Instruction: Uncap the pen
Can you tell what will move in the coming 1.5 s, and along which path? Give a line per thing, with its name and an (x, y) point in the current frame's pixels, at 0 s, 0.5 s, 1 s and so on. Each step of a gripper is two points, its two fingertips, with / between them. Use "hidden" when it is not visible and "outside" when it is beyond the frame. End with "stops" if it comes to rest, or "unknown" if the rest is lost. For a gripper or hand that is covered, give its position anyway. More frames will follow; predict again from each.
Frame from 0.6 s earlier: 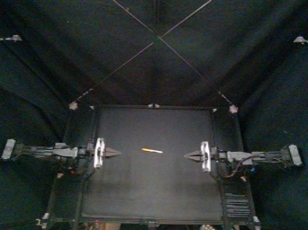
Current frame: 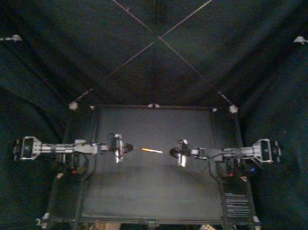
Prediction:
robot's left gripper: (137, 147)/(137, 151) (139, 144)/(140, 155) (143, 145)/(144, 156) (143, 147)/(144, 157)
robot's right gripper: (170, 158)/(170, 153) (163, 158)/(165, 149) (162, 156)/(163, 152) (161, 159)/(162, 154)

